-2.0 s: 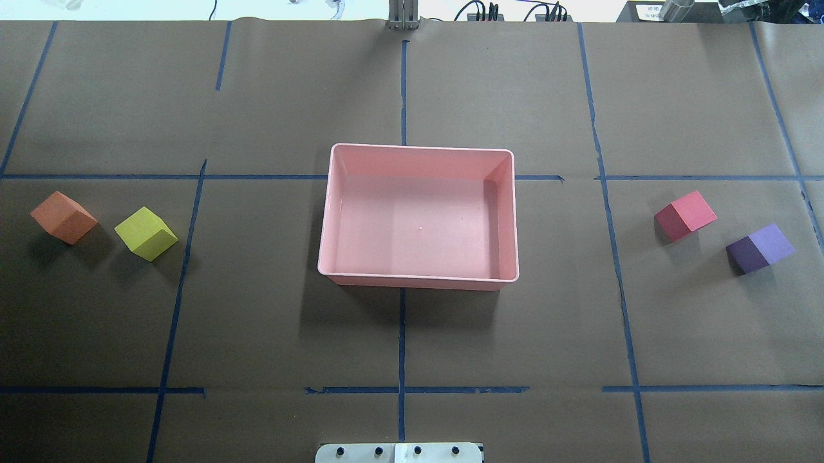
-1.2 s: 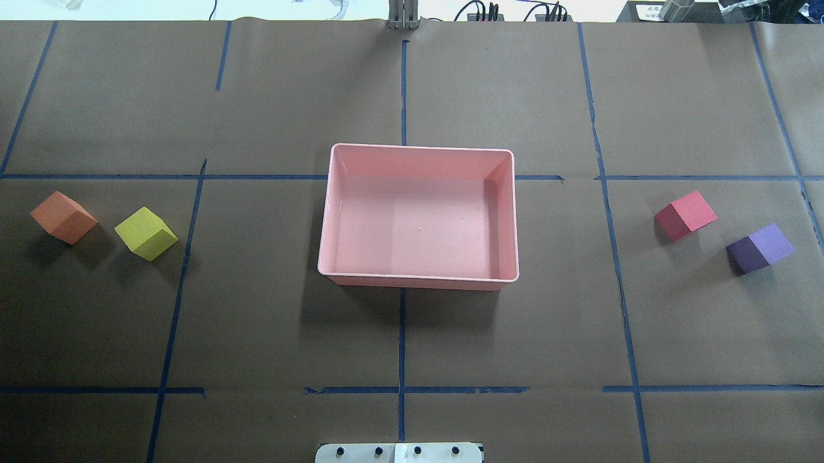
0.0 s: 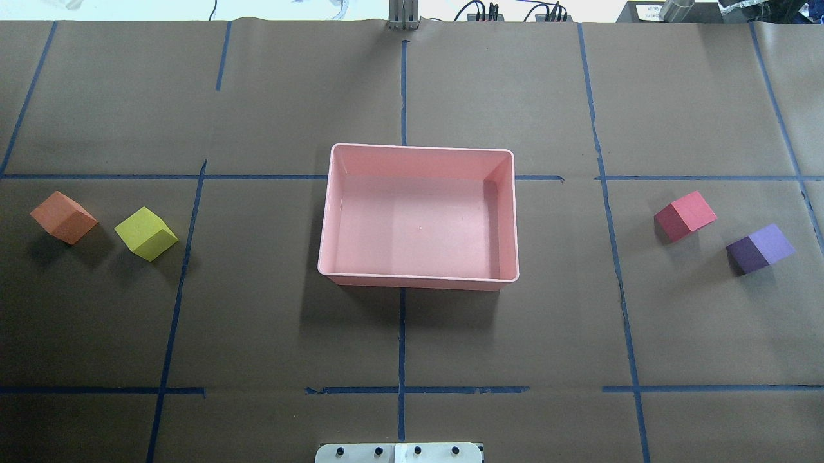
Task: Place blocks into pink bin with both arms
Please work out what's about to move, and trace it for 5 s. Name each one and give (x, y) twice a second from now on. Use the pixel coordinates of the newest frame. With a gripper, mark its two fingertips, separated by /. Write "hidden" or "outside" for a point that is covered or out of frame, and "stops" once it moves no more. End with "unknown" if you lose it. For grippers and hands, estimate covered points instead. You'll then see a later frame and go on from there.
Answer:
orange block: (64, 217) (64, 217) (65, 217) (65, 217) (68, 219) (69, 220) (76, 222) (94, 208) (112, 189) (278, 180) (328, 191)
robot's left gripper: outside outside outside/(17, 231) (24, 209)/(49, 235) (41, 211)/(66, 238) (38, 206)/(65, 233) (51, 212)/(75, 238) (75, 206)/(93, 222) (115, 173)/(137, 184) (256, 182)/(282, 185) (352, 198)/(381, 196)

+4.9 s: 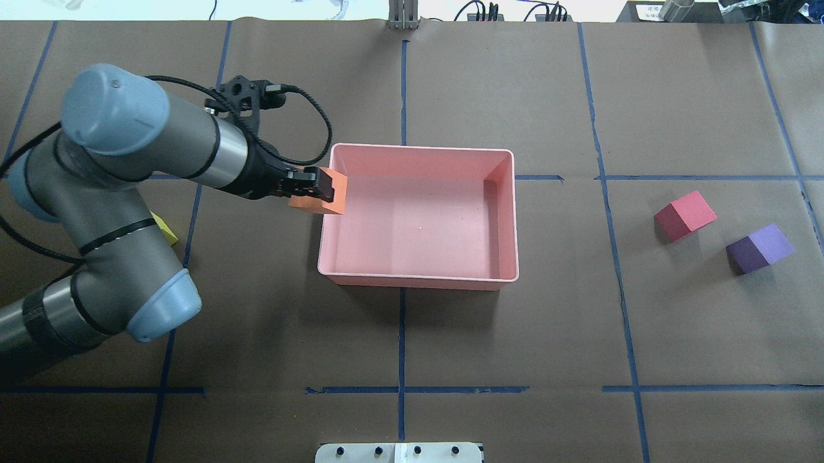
orange block: (318, 190) (357, 193) (384, 195) stops
purple block: (761, 248) (761, 248) (761, 248) (761, 248) (761, 248) (757, 245) (730, 222) (628, 207) (528, 218) (473, 236) (463, 249)
robot's left gripper: (334, 197)/(362, 196) (359, 197)/(398, 194) (343, 190)/(392, 187) (324, 180)/(373, 176) (321, 176)/(371, 173) (301, 173)/(350, 171) (211, 192)/(259, 208) (130, 192)/(172, 222) (99, 181)/(133, 218) (107, 184)/(136, 218) (114, 191)/(142, 223)
robot's right gripper: outside outside (785, 234)/outside (760, 249)/(801, 233) (748, 254)/(788, 239) (742, 251)/(769, 240) (722, 226)/(749, 220) (620, 190)/(651, 194) (481, 214)/(513, 223) (446, 232)/(477, 241) (425, 227)/(476, 240)

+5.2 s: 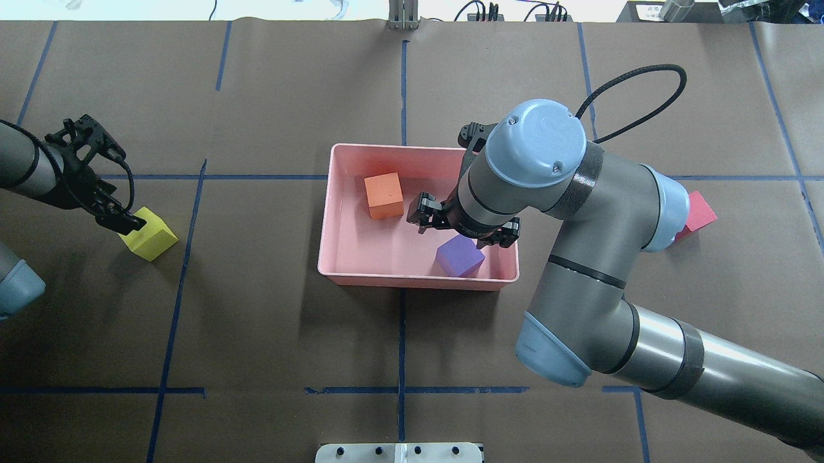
yellow block: (146, 234) (146, 234) (146, 234) (147, 234) (157, 228) (251, 187) (312, 193) (350, 231) (355, 234) stops
robot's left gripper: (114, 192)/(142, 224) (125, 210)/(150, 239) (140, 220)/(164, 248) (145, 221)/(168, 248) (156, 220)/(173, 237) (226, 183)/(247, 194) (335, 191)/(360, 195) (358, 208)/(397, 216) stops
robot's right gripper: (424, 226)/(476, 240) (425, 225)/(477, 240) (433, 222)/(485, 236) (480, 205)/(534, 223) (538, 194)/(591, 214) (583, 192)/(636, 210) (618, 188)/(673, 195) (646, 194)/(699, 184) (673, 206)/(716, 184) (669, 214)/(707, 194) (670, 219)/(707, 199)

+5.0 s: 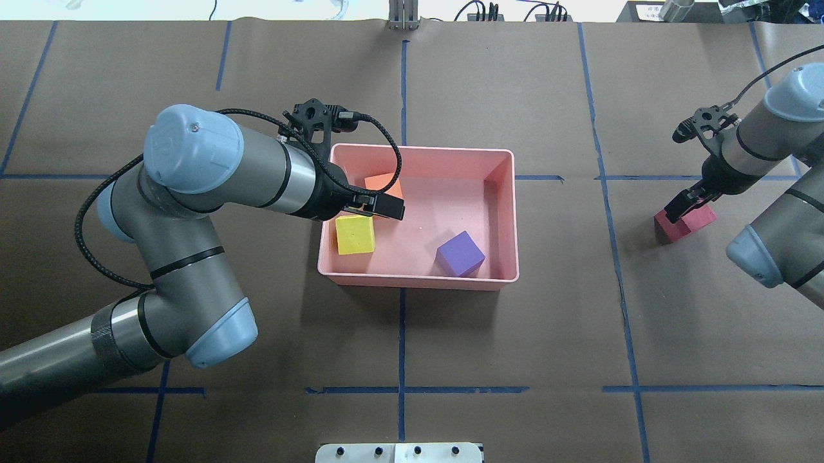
red block: (685, 216) (661, 208) (636, 200) (612, 192) (462, 218) (423, 234) (398, 246) stops
robot's left gripper: (354, 205)/(400, 213) (354, 203)/(400, 211) (349, 197)/(395, 205) (302, 182)/(346, 190) (225, 182)/(263, 196) (164, 176)/(199, 188) (119, 184)/(155, 196) (46, 166)/(87, 181) outside/(8, 163) outside outside
robot's right gripper: (670, 219)/(707, 200) (669, 223)/(704, 205) (646, 214)/(671, 204) (555, 183)/(584, 184) (448, 205)/(481, 213) (392, 228)/(426, 236) (405, 224)/(454, 236) (530, 170)/(577, 182) (708, 154)/(755, 159) (808, 164)/outside outside

